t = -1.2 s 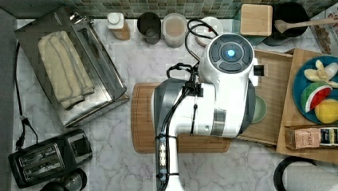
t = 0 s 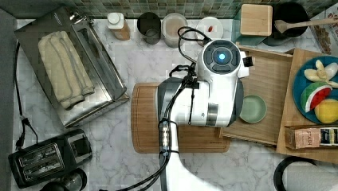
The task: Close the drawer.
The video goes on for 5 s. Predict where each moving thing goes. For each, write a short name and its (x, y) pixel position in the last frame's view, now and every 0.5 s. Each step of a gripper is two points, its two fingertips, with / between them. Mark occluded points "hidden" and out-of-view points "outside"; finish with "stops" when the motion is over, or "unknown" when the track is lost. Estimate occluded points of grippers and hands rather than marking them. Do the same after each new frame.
wooden drawer with black handle: (256, 95) (256, 95) (256, 95) (256, 95) (256, 95) (256, 95) (271, 98) (291, 102) (311, 105) stops
robot gripper: (210, 79)/(211, 83) (201, 78)/(202, 82) (192, 78)/(194, 82) (195, 79)/(197, 83) (198, 80)/(200, 84) (201, 82)/(203, 85) (223, 85)/(224, 89) (249, 90)/(249, 93) (275, 94)/(275, 98) (269, 92)/(269, 96) (268, 92)/(268, 95)

